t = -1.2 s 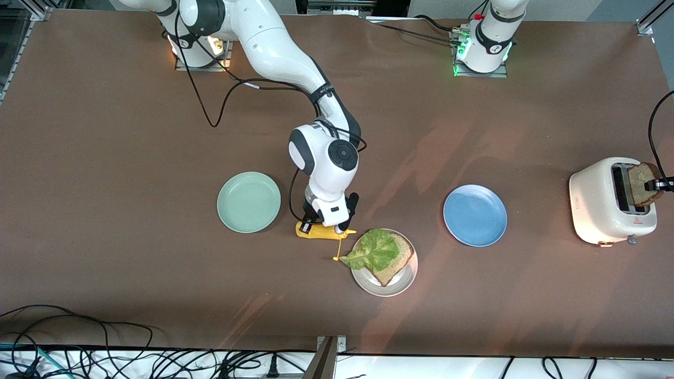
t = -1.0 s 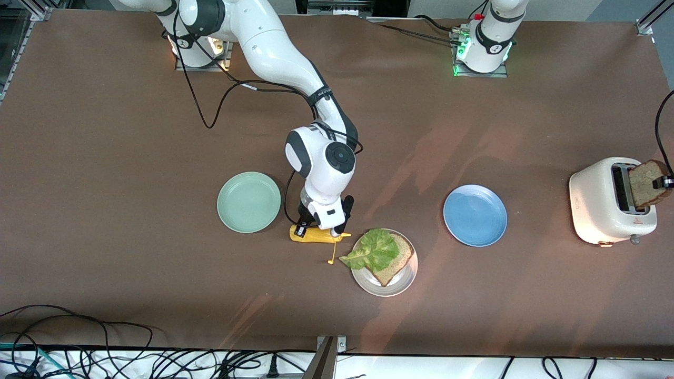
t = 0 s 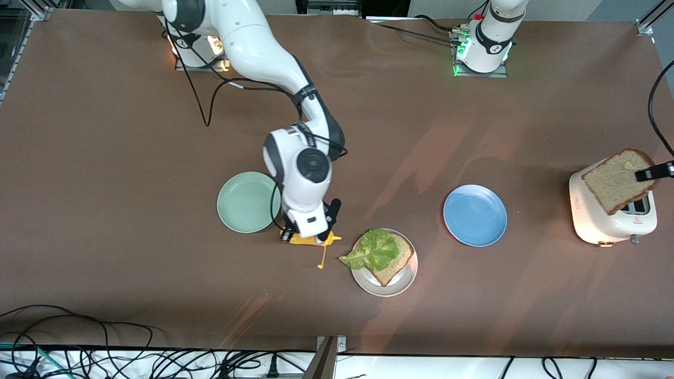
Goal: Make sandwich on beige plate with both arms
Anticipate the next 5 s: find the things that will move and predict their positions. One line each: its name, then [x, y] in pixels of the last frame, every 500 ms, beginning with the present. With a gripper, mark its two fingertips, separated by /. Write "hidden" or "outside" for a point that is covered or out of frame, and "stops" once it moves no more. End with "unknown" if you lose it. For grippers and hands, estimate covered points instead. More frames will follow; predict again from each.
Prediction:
yellow mustard bottle: [311, 238] [276, 231] [231, 223] [198, 218] [184, 211] [186, 208] stops
slice of toast: [619, 181] [525, 195] [440, 236] [390, 256] [379, 257] [379, 258] stops
robot's left gripper: [635, 177]/[637, 176] [541, 190]/[543, 189] [451, 241]/[453, 239] [397, 250]/[398, 248] [388, 254]/[390, 252] [389, 255]/[390, 253] [392, 254]/[396, 249] [395, 252]/[410, 237] [417, 246]/[437, 230] [478, 238]/[504, 227] [529, 225]/[561, 216]
robot's right gripper: [287, 235]/[290, 230] [256, 227]/[260, 221] [228, 222]/[229, 216] [185, 221]/[184, 214] [185, 215]/[184, 210] [190, 212]/[189, 206] [192, 212]/[191, 205] [187, 226]/[183, 200] [152, 233]/[151, 204] [105, 221]/[114, 190] [81, 196]/[106, 171]

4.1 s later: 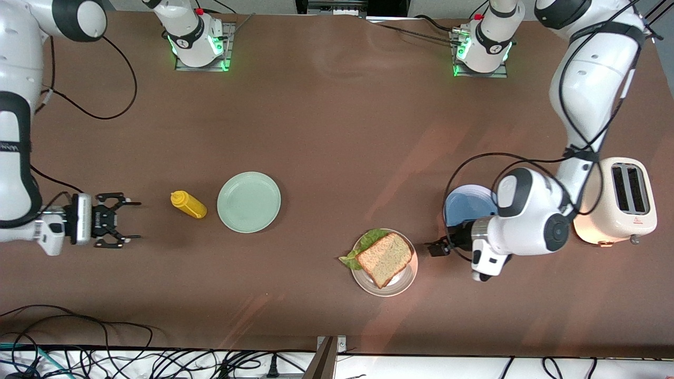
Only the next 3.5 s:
robot's left gripper: [427, 245]/[448, 231] [495, 235]/[522, 224] [538, 224]/[570, 215] [575, 208]/[611, 201] [584, 199]/[622, 192] [577, 200]/[615, 194] [595, 190]/[635, 185] [578, 178]/[616, 175]
robot's right gripper: [139, 234]/[139, 204] [96, 216]/[109, 186] [79, 189]/[107, 167] [79, 160]/[115, 150] [62, 151]/[100, 144] [53, 149]/[93, 143] [44, 145]/[86, 142] [41, 145]/[83, 141]

